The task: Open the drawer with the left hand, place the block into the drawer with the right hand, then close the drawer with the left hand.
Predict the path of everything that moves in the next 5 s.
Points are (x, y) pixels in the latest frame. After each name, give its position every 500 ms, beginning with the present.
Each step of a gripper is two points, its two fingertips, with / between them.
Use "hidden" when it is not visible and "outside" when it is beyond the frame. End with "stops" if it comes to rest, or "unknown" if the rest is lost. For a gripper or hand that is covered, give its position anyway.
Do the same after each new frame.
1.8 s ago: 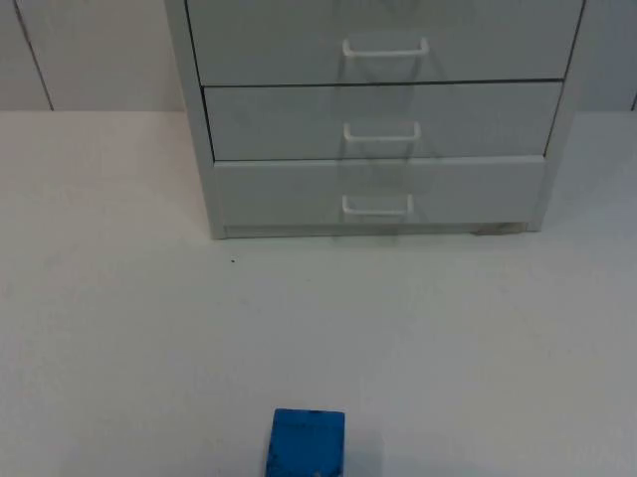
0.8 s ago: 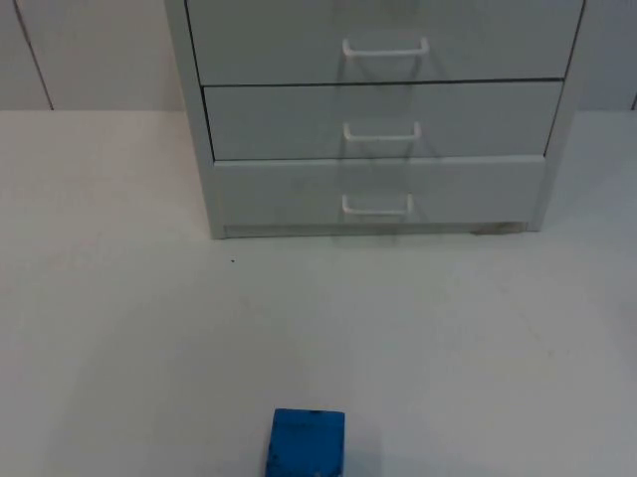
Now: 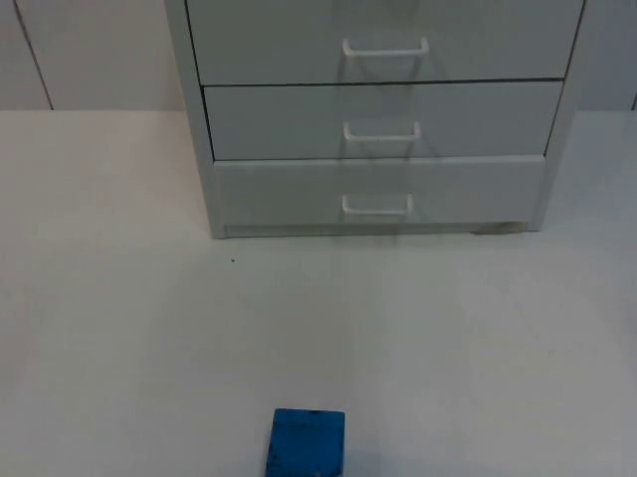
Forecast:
grey drawer with white handle: (379, 191) (379, 191) (379, 191) (379, 191) (381, 196) (382, 202) (385, 213) (392, 242) stops
robot's left gripper: outside (213, 86)/(246, 160) (329, 174)/(331, 243) (376, 190)/(374, 251) (379, 209)/(378, 265) (362, 219)/(362, 237) (378, 277)/(378, 282) (384, 340)/(383, 348) (382, 349)/(380, 360) (399, 330)/(387, 401) (416, 276)/(414, 351)

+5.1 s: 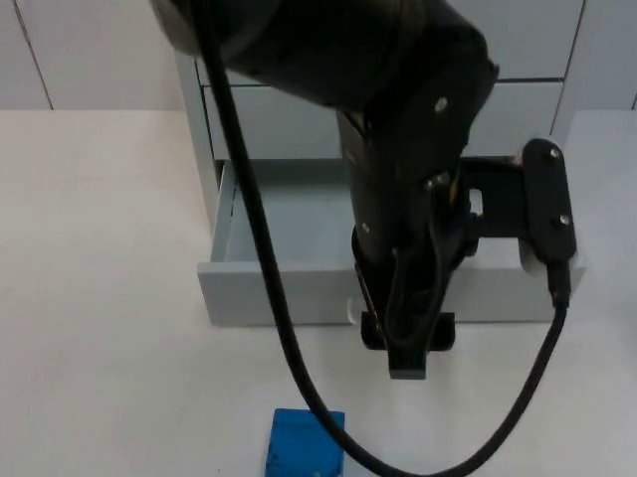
blue block: (306, 448) (306, 448) (306, 448) (306, 448) (306, 448) (306, 448) (306, 448) (306, 448) (306, 448) (306, 447) (326, 391)
robot's left gripper: (413, 273)/(415, 350) (415, 261)/(442, 339) (281, 204)/(337, 228) (37, 185)/(114, 186) outside outside outside outside stops
robot's right gripper: outside outside outside outside outside outside outside (400, 471)/(430, 340) outside/(353, 382) outside/(330, 406) (326, 450)/(347, 386)

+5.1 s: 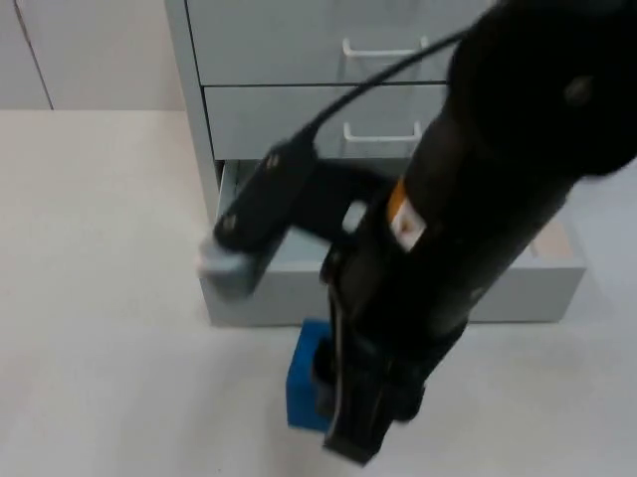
blue block: (330, 378) (438, 174) (503, 163) (508, 221) (473, 244) (470, 257) stops
robot's right gripper: (332, 416)/(356, 352) (437, 194)/(489, 146) (510, 146)/(568, 138) (494, 225)/(548, 219) (463, 251)/(513, 246) (437, 217)/(528, 217) (444, 219)/(554, 197) (528, 276)/(635, 234) outside outside outside

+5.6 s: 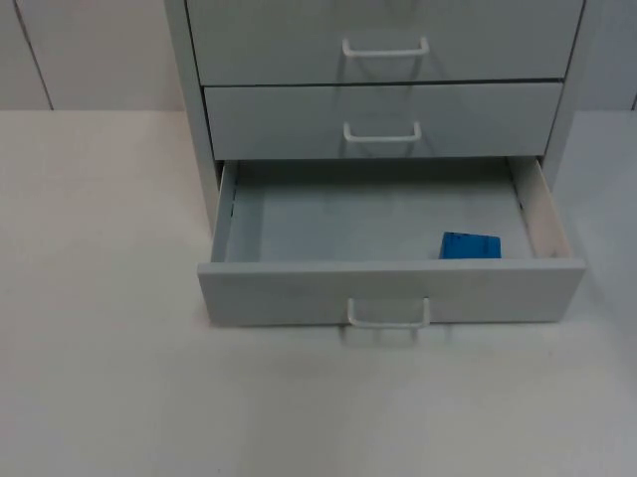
grey drawer with white handle: (389, 246) (389, 246) (389, 246) (389, 246) (389, 246) (386, 240) (383, 214) (379, 188) stops
robot's left gripper: outside (28, 94)/(28, 94) (224, 204)/(225, 204) (305, 273)/(305, 273) (325, 318)/(325, 318) (339, 292)/(339, 292) (315, 220)/(315, 220) (301, 198)/(301, 199) (307, 229)/(307, 229) (318, 262)/(318, 262) (176, 130)/(176, 130)

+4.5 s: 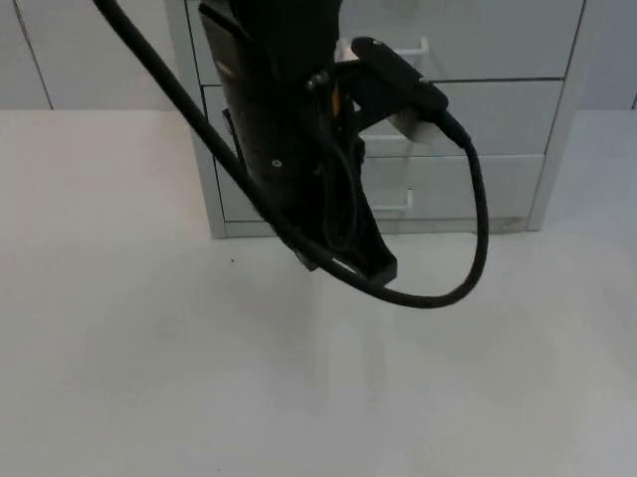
robot's left gripper: (318, 262)/(318, 262) (176, 130)/(176, 130) outside outside outside outside stops

